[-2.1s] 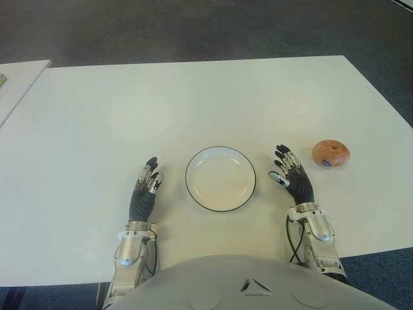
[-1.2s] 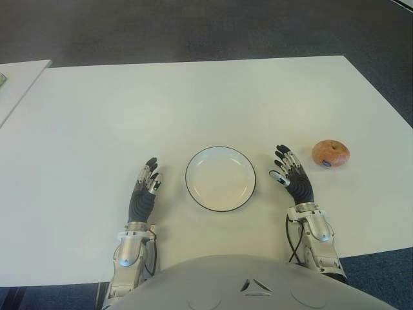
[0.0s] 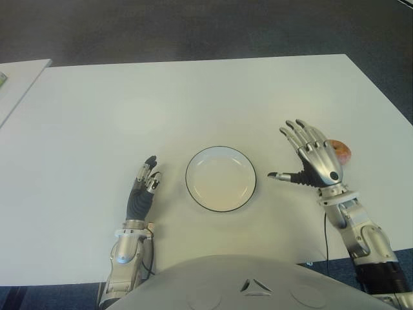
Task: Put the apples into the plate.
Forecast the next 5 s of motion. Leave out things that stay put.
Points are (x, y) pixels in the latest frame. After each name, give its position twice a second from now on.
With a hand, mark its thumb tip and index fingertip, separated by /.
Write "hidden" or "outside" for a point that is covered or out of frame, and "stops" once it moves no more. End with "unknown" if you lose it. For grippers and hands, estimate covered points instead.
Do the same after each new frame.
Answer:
left robot hand: (159, 172)/(155, 156) (158, 172)/(154, 156) (157, 173)/(153, 156) (155, 173)/(151, 156) (154, 174)/(149, 157) (153, 174)/(148, 157) (152, 174)/(147, 157) (152, 175)/(147, 157) (152, 175)/(146, 157) stops
right robot hand: (268, 175)/(280, 129) (279, 165)/(291, 122) (290, 160)/(304, 121) (302, 157)/(317, 122) (312, 155)/(328, 123) (316, 155)/(332, 124) (315, 156)/(331, 126) (312, 157)/(328, 127) (307, 157)/(323, 128) (303, 156)/(321, 129) (300, 155)/(319, 131)

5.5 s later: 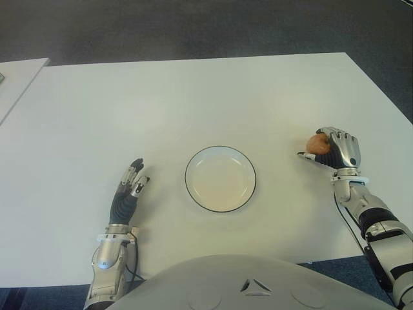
red apple: (324, 147) (319, 140) (314, 133) (305, 126) (265, 133) (222, 144) (210, 151) (213, 157) (214, 156) (219, 154) (222, 156)
right robot hand: (297, 154)/(317, 132) (294, 148)/(312, 124) (290, 143)/(307, 117) (282, 139)/(298, 109) (244, 149)/(256, 117) (207, 164)/(210, 129) (198, 173)/(198, 138) (201, 179)/(200, 145) (201, 178)/(201, 143) (206, 176)/(206, 141) (209, 179)/(209, 143)

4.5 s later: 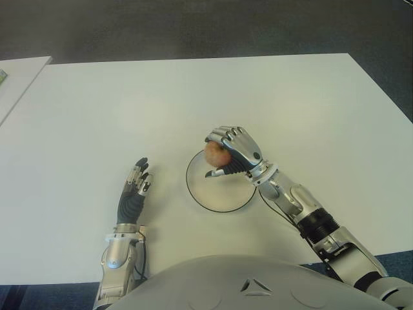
red apple: (219, 154) (222, 156) (226, 161) (230, 166) (230, 175) (226, 187) stops
right robot hand: (206, 176)/(206, 141) (209, 179)/(209, 143) (213, 185)/(213, 148) (217, 191)/(216, 153) (219, 194)/(218, 157) (220, 194)/(210, 145) (221, 193)/(211, 144) (239, 171)/(236, 131) (280, 155)/(278, 130) (303, 160)/(298, 142) (296, 161)/(296, 140)

